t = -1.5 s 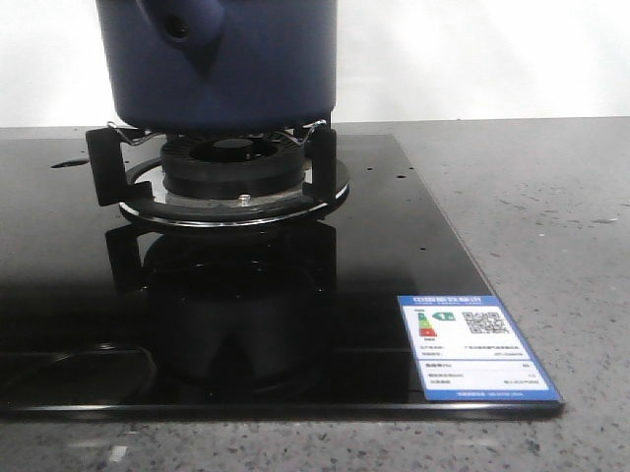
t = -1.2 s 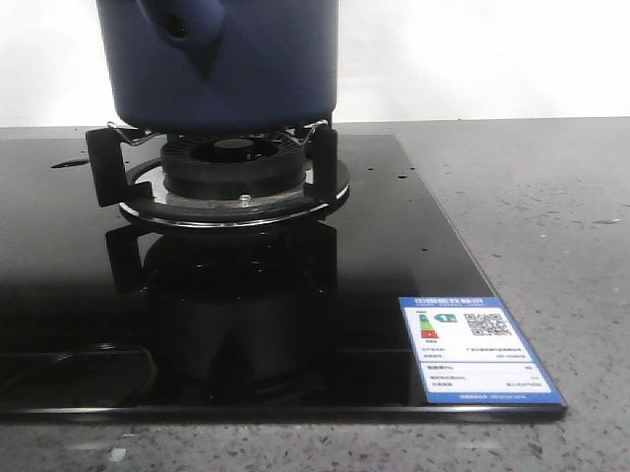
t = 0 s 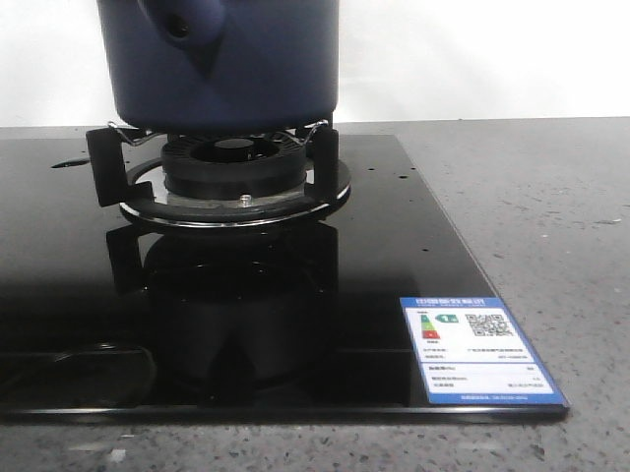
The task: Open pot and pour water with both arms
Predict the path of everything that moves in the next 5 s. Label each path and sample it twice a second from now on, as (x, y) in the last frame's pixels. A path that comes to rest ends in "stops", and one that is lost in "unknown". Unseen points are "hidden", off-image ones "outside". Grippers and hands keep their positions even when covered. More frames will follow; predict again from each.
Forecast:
light blue bowl: hidden hidden hidden hidden hidden (573, 91) (580, 144) stops

